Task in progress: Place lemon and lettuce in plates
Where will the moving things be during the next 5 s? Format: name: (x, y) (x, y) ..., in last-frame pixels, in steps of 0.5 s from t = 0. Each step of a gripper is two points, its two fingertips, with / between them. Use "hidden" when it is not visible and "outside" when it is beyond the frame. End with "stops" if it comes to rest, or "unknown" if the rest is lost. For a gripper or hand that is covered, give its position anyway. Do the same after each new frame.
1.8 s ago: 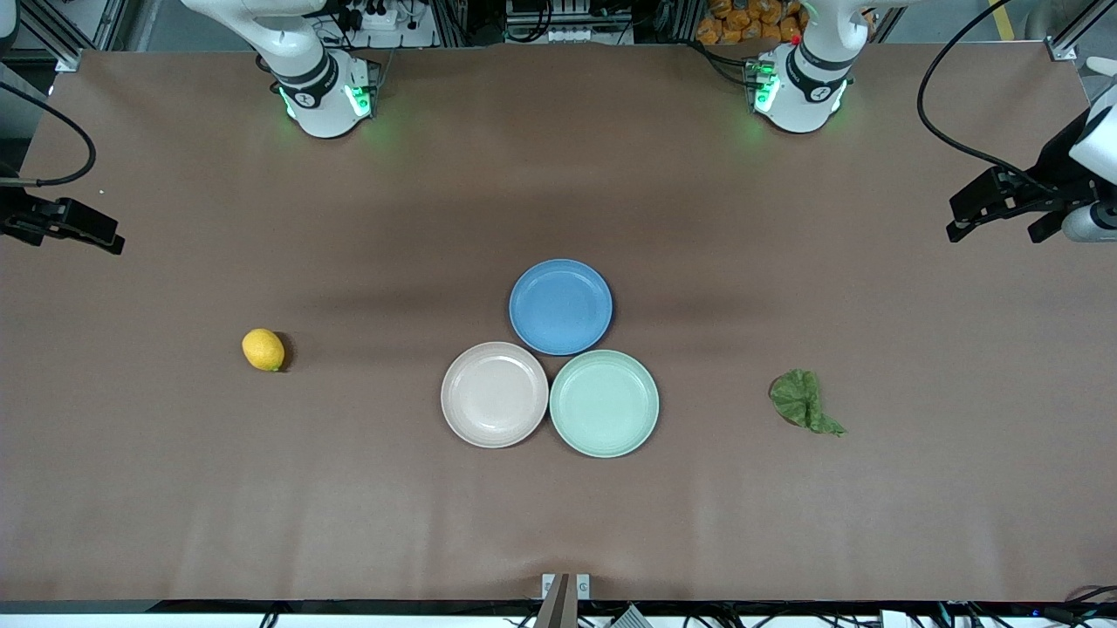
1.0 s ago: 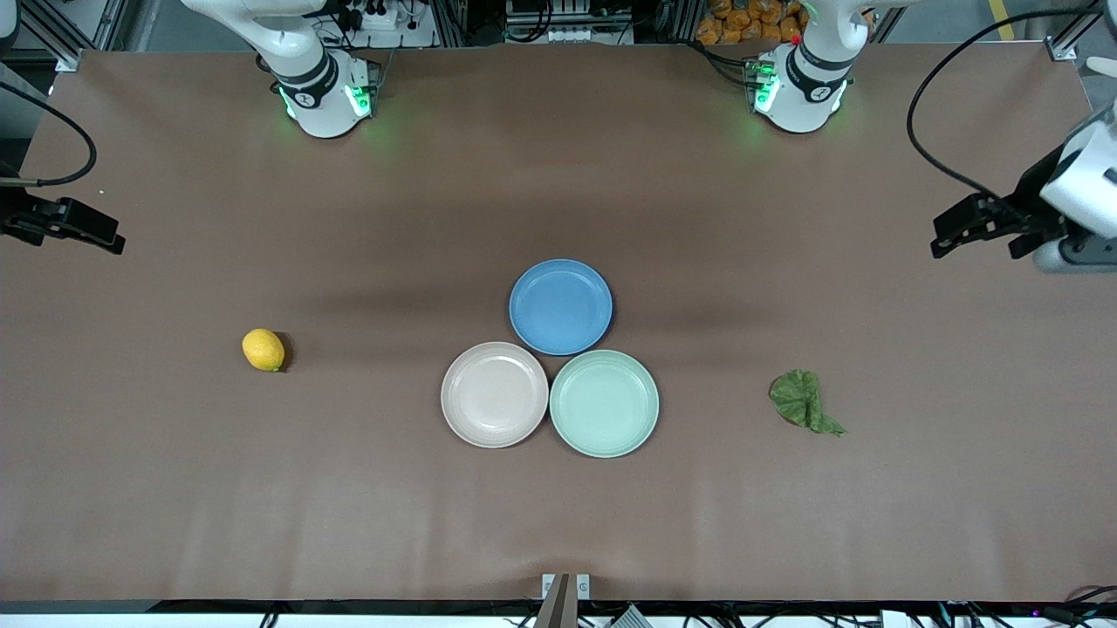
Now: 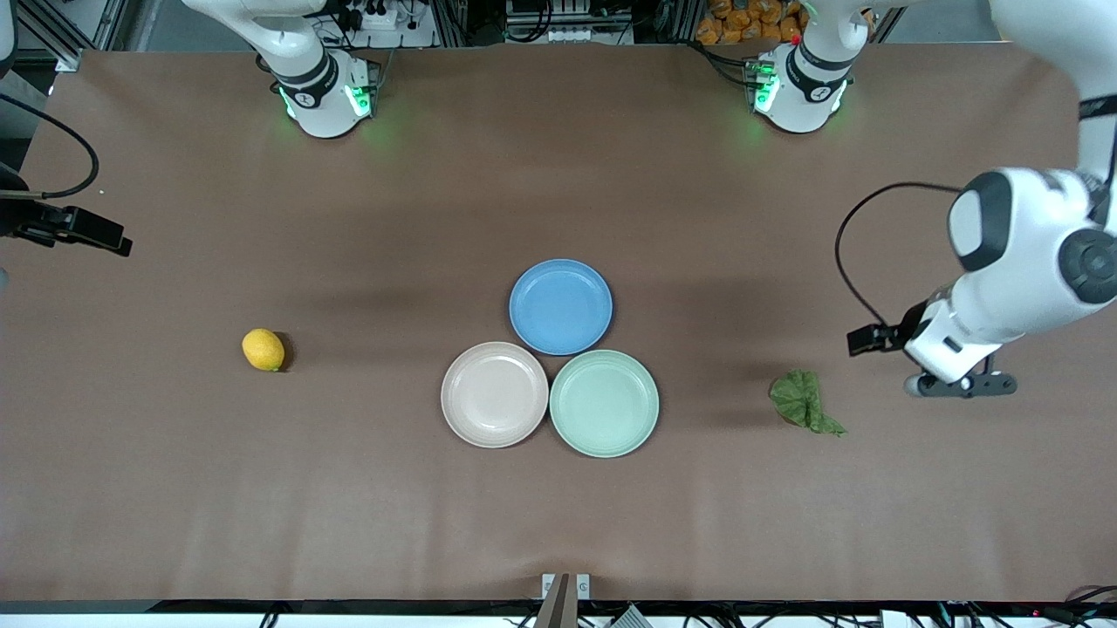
green lettuce leaf: (805, 403) (805, 403) (805, 403) (805, 403) (808, 405) (794, 411) (757, 409) (708, 402) (647, 395) (609, 394) (605, 394)
robot's left gripper: (853, 350)/(907, 349) (822, 380)/(870, 378) (799, 389)/(842, 388) (791, 389)/(825, 389) (797, 390)/(806, 390) (793, 394)/(794, 394) (749, 393)/(750, 393) (692, 384)/(693, 384) (631, 379)/(632, 378) (593, 384)/(611, 381) (591, 399)/(637, 390)
robot's right gripper: (59, 240)/(127, 248) (62, 246)/(127, 254) (76, 252)/(139, 259) (99, 243)/(159, 250) (133, 258)/(189, 264) (164, 285)/(217, 290) (186, 316)/(236, 321) (204, 331)/(251, 335) (219, 338)/(265, 342) (236, 352)/(280, 356) (243, 357)/(286, 360)

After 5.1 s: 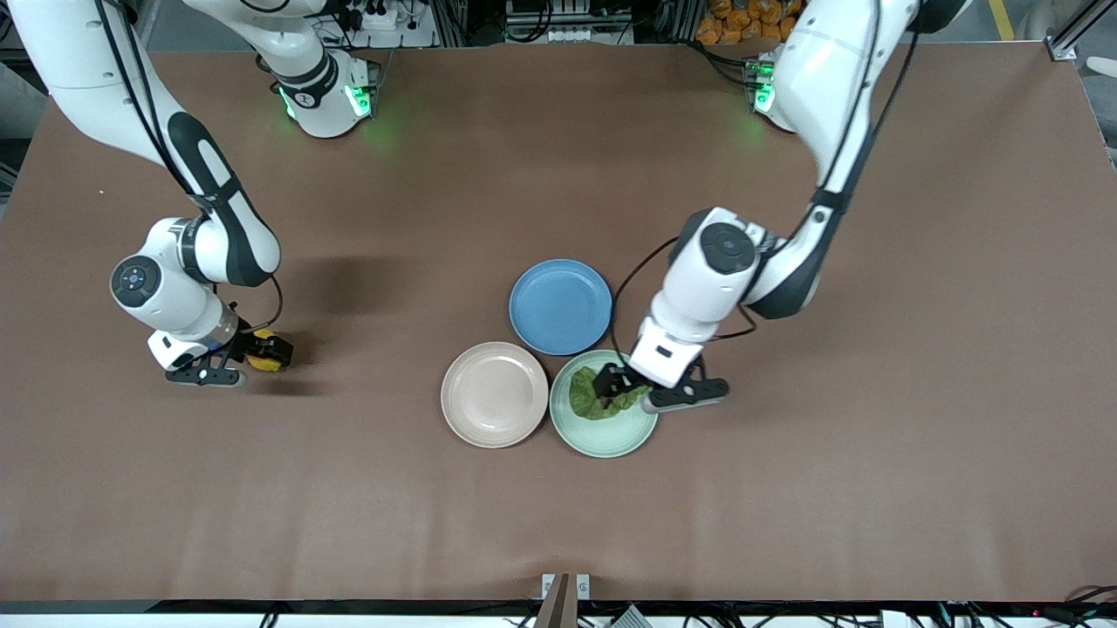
yellow lemon: (264, 351) (263, 351) (258, 351) (254, 351) (241, 356) (277, 361) (337, 365) (393, 373) (428, 381) (463, 389) (480, 394)
robot's left gripper: (604, 403)/(651, 395) (696, 393)/(753, 390) (827, 352)/(890, 350) (884, 302)/(951, 298) (899, 276)/(967, 271) (908, 266)/(977, 261) (929, 263)/(999, 260) (921, 259)/(992, 257) stops
robot's right gripper: (243, 358)/(286, 360) (246, 358)/(287, 360) (253, 360)/(285, 361) (249, 358)/(280, 359) (235, 364)/(267, 365) (276, 368)/(309, 373) (331, 369)/(364, 377) (393, 379)/(425, 386) (436, 381)/(468, 386) (463, 397)/(495, 401) (469, 398)/(501, 402)

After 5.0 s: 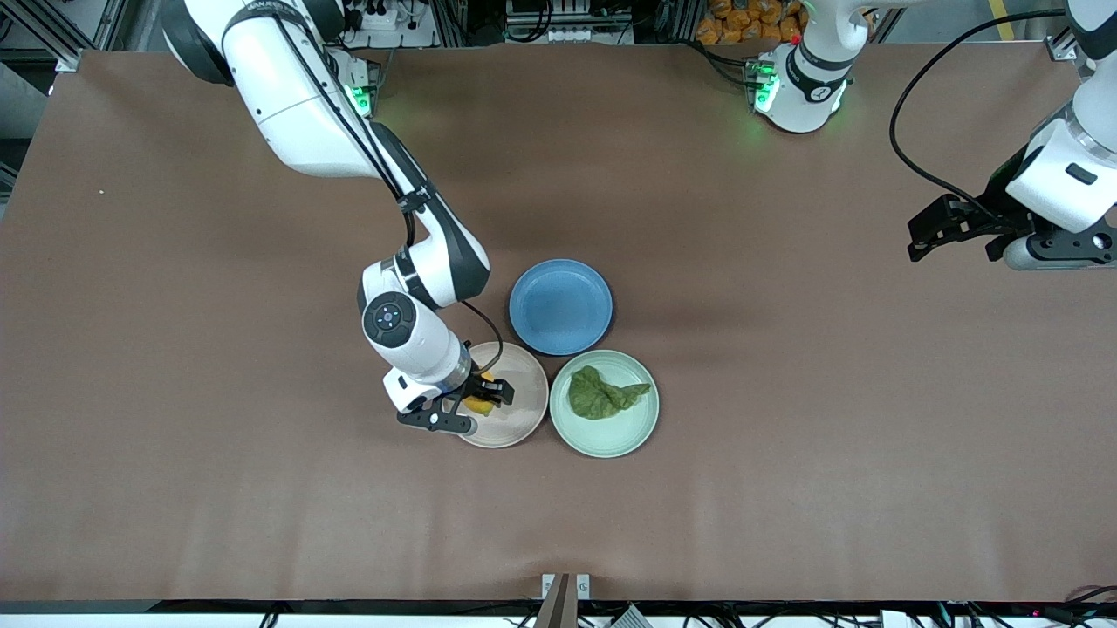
yellow lemon: (480, 394) (490, 417) (480, 419) stops
robot's right gripper: (468, 398)/(501, 402) (464, 397)/(510, 402) (459, 396)/(505, 401) (424, 392)/(472, 397) (351, 395)/(404, 391) (281, 399)/(335, 388) (210, 392)/(267, 382) (157, 376)/(214, 371) (124, 349)/(182, 345) (75, 307)/(134, 304) (88, 283)/(150, 287)

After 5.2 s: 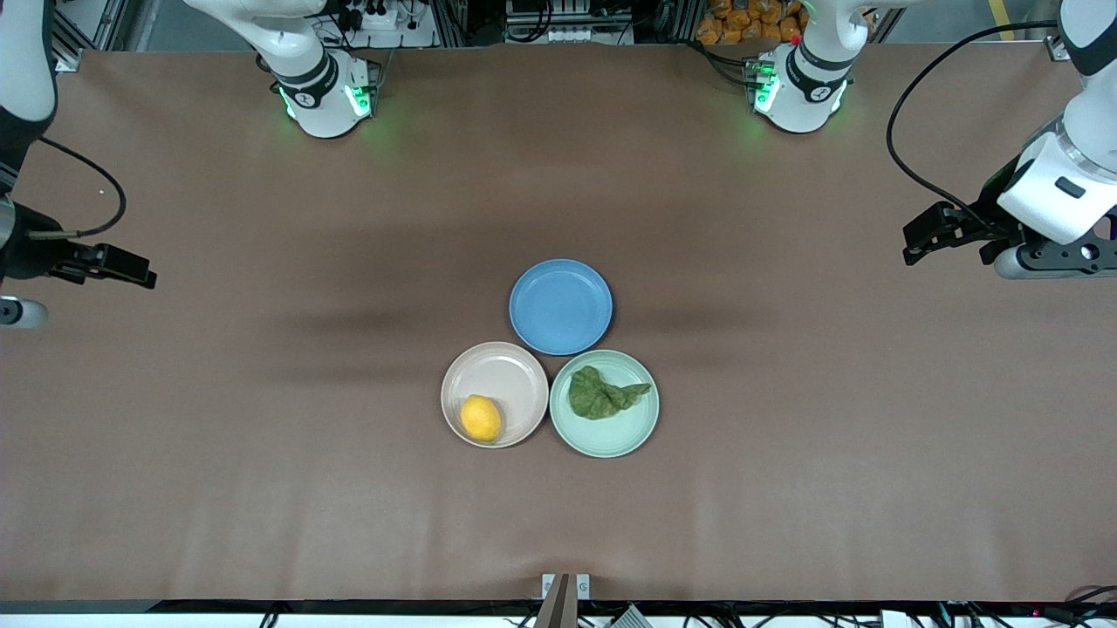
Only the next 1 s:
robot's left gripper: (909, 260)/(978, 258) (915, 260)/(985, 258) (930, 260)/(1002, 257)
robot's right gripper: (88, 278)/(151, 281) (53, 254)/(122, 258) (52, 246)/(122, 250)

